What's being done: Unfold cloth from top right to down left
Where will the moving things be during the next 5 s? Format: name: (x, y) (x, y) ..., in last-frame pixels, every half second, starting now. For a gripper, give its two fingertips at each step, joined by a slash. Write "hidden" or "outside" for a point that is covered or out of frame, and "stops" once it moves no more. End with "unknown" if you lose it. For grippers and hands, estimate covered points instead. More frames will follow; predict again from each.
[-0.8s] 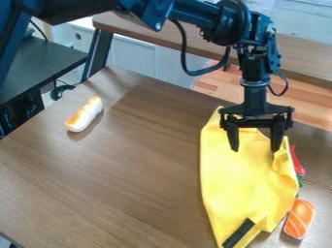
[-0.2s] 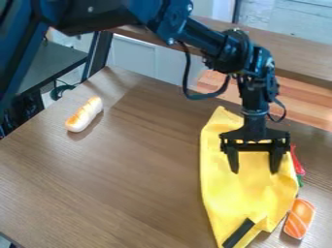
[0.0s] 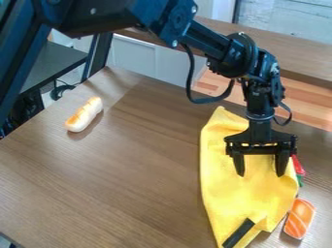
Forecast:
yellow cloth: (244, 181) (244, 181) (244, 181) (244, 181) (243, 181) (241, 182) (238, 182) (230, 178) (221, 177) (211, 180) (201, 184)
black robot gripper: (241, 176)/(280, 176) (255, 163)/(294, 161) (267, 156)/(302, 153) (275, 159)/(303, 157) (277, 159)/(298, 159) (268, 156)/(283, 155) (260, 152)/(268, 152) (203, 154)/(211, 153) (161, 156)/(169, 154) (142, 156)/(150, 153) (122, 155)/(131, 153)

